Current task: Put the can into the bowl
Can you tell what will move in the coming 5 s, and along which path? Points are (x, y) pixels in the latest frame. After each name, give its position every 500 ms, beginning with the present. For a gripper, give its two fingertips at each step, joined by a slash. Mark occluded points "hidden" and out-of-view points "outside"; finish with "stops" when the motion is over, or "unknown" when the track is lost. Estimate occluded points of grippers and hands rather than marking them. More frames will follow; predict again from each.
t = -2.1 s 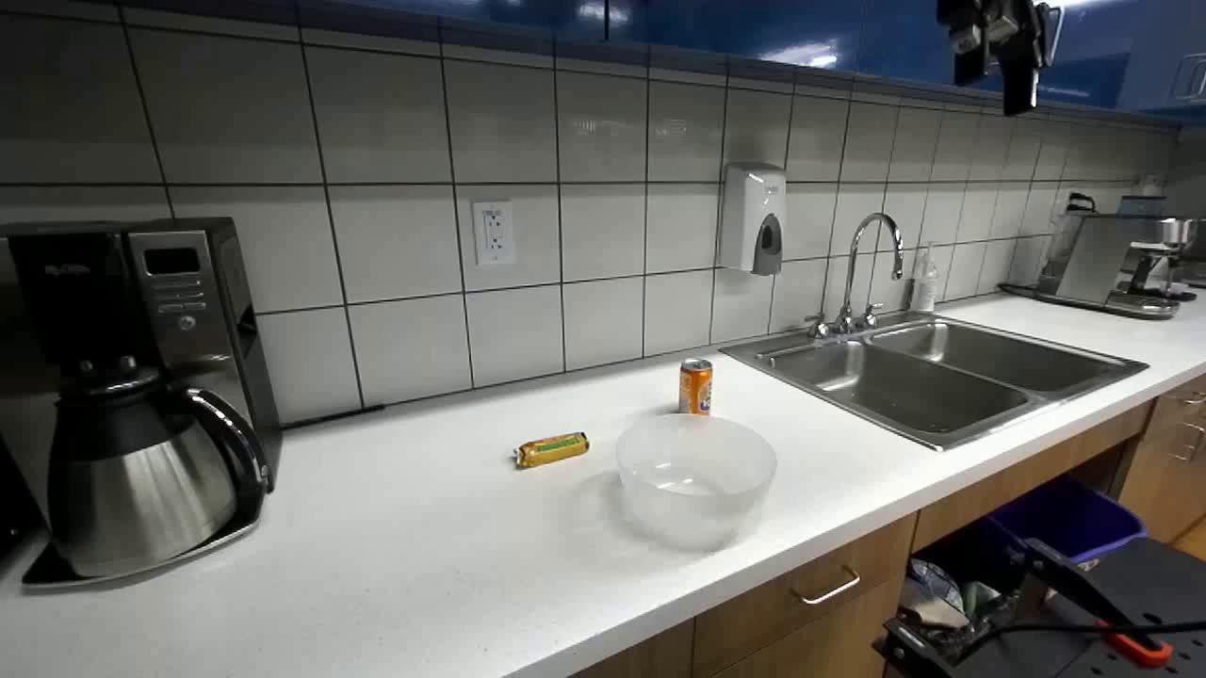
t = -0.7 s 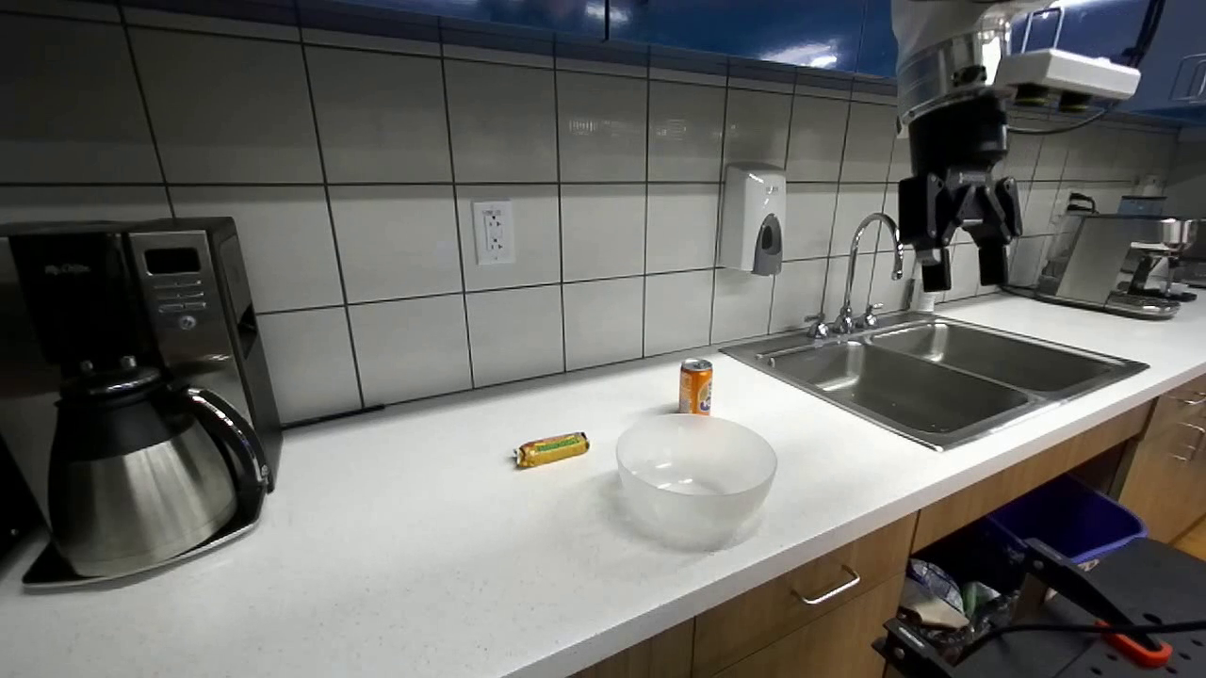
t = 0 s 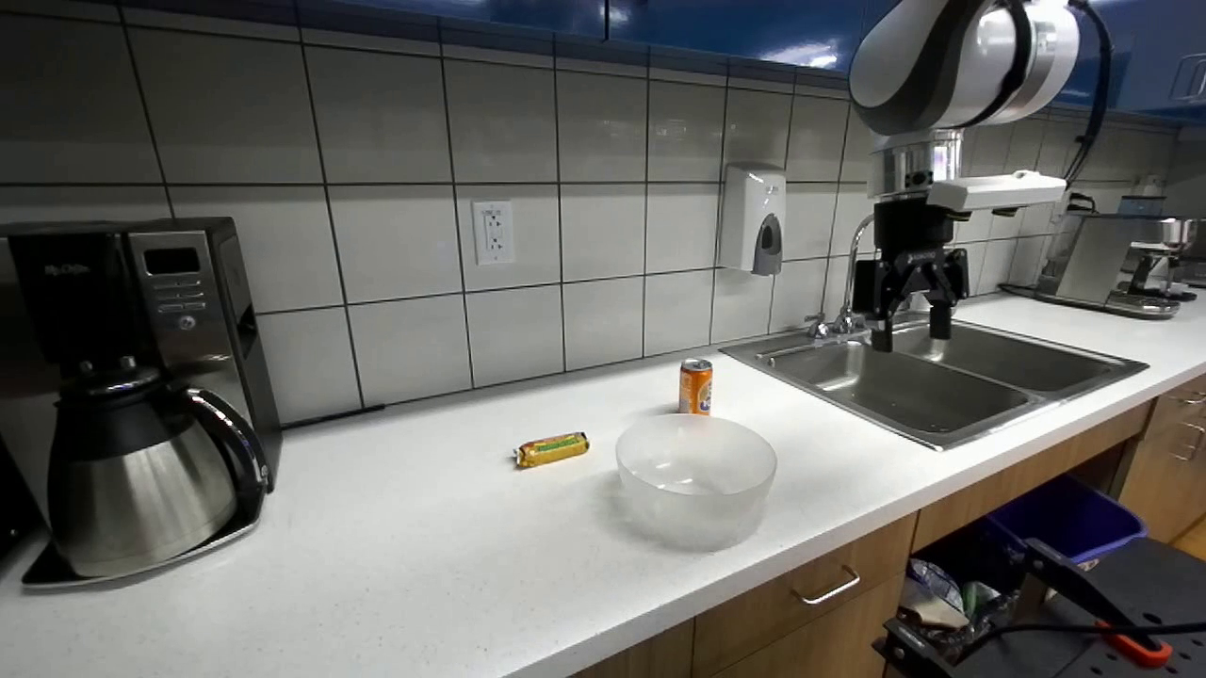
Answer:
gripper: (936, 339)/(887, 352) (874, 342)/(824, 352) (812, 345)/(764, 353) (764, 345)/(717, 350) (738, 356)/(691, 360) (725, 365)/(678, 369) (724, 364)/(677, 368) (717, 371)/(671, 376) (718, 377)/(672, 383) (724, 381)/(681, 388) (716, 383)/(687, 388)

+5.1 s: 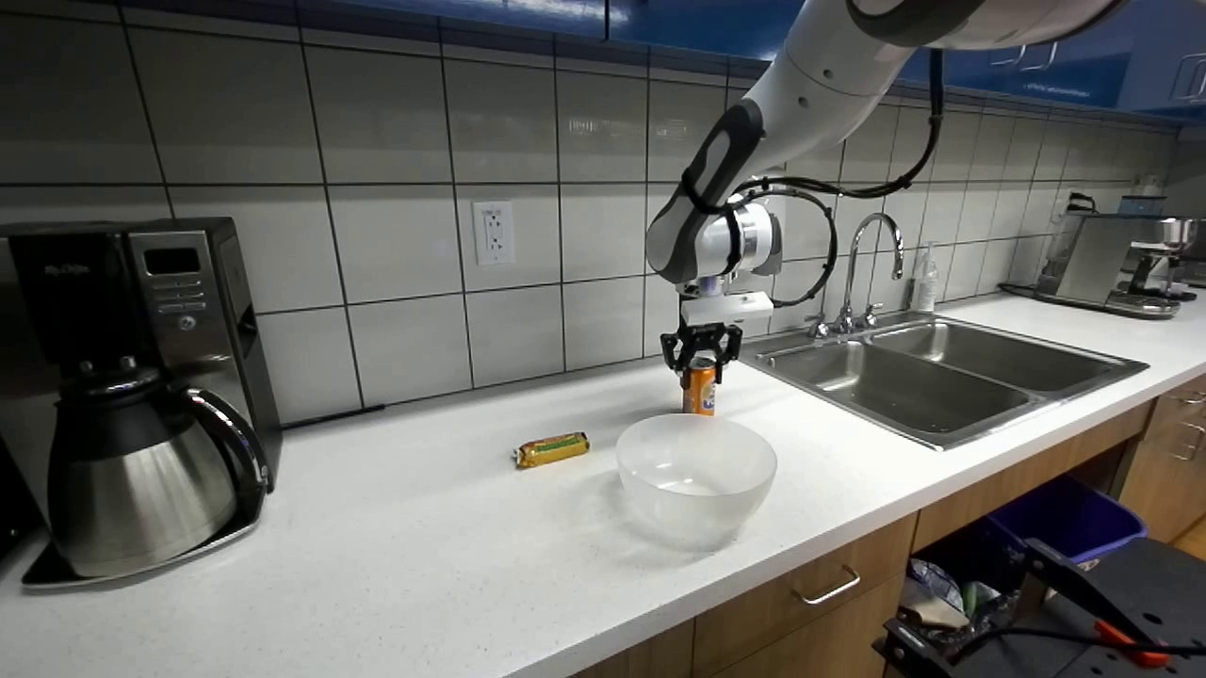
orange soda can: (699, 388) (696, 376) (705, 367) (721, 356) (731, 342) (733, 330) (715, 344) (699, 368) (706, 407) (699, 449) (694, 467)
gripper: (716, 383)/(687, 388) (713, 371)/(684, 376) (723, 362)/(693, 366) (739, 350)/(707, 354) (754, 334)/(721, 337) (755, 324)/(720, 326) (736, 335)/(700, 340) (716, 357)/(678, 365) (729, 397)/(691, 409) (723, 438)/(685, 451) (709, 449)/(671, 462)

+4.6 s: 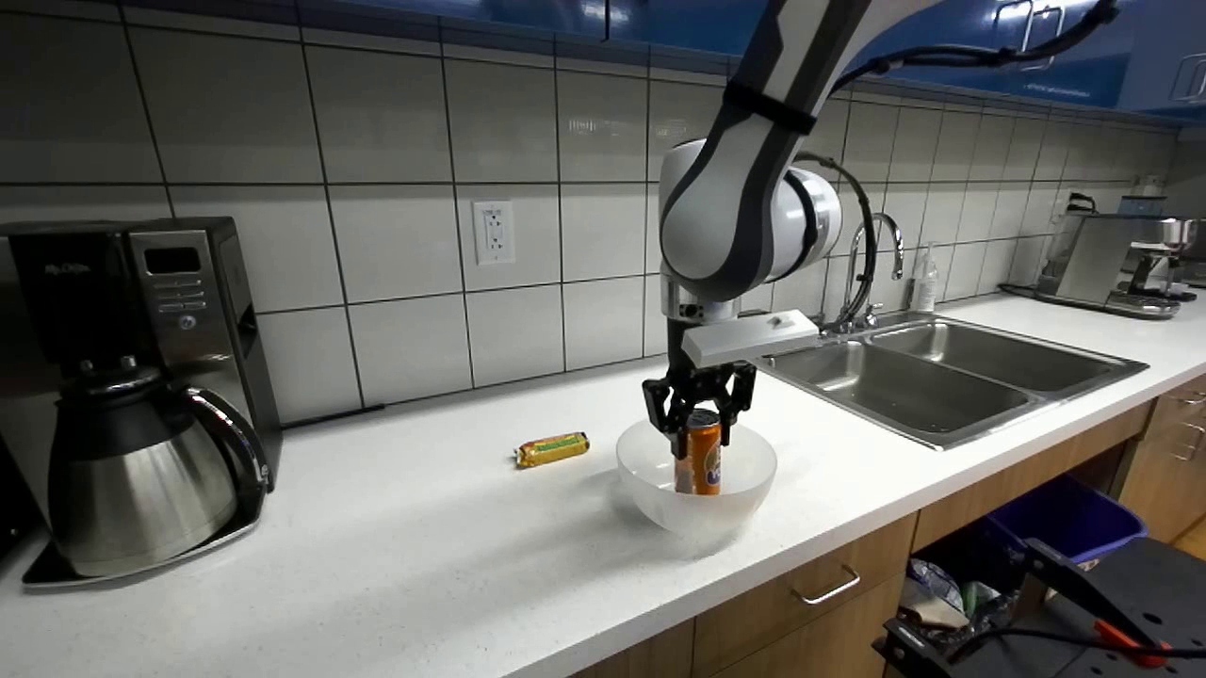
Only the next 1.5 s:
gripper: (718, 443)/(680, 455) (709, 449)/(669, 462) (713, 433)/(656, 450) (716, 408)/(659, 424)

